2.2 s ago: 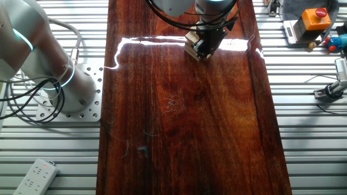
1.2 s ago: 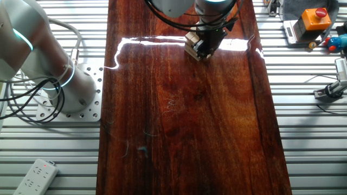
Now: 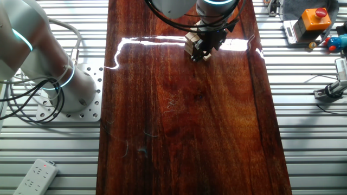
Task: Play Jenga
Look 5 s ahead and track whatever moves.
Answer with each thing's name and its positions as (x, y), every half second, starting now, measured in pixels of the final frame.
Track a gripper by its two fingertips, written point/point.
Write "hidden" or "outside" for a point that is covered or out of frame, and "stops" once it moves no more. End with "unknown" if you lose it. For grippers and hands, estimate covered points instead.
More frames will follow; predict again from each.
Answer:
gripper: (201, 60)/(215, 50) (201, 57)/(215, 48) (202, 57)/(215, 48) (201, 52)/(214, 43) (201, 49)/(214, 40) stops

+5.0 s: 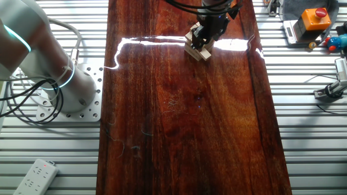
gripper: (201, 49)/(215, 40) (200, 48)/(214, 40) (201, 49)/(214, 40) (202, 48)/(216, 40) (204, 51)/(217, 41) (203, 54)/(216, 44) (200, 56)/(213, 46) (200, 57)/(212, 48) stops

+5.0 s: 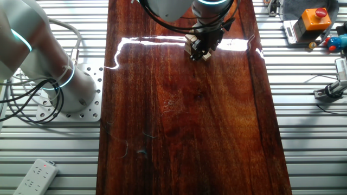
gripper: (200, 59)/(212, 50) (200, 60)/(212, 50) (200, 60)/(212, 50) (199, 60)/(211, 51) (198, 61)/(210, 51) (198, 60)/(209, 52) (200, 59)/(208, 54) (201, 58)/(206, 55) stops

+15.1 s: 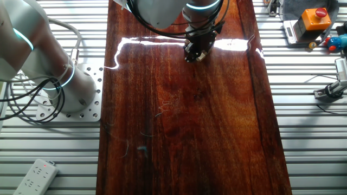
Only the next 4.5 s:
gripper: (196, 60)/(204, 54) (193, 61)/(207, 51) (192, 62)/(208, 49) (192, 62)/(208, 49) (191, 63)/(208, 50) (193, 63)/(211, 51) (192, 63)/(211, 52) (191, 64)/(211, 54) (191, 63)/(211, 55) (194, 63)/(208, 56)

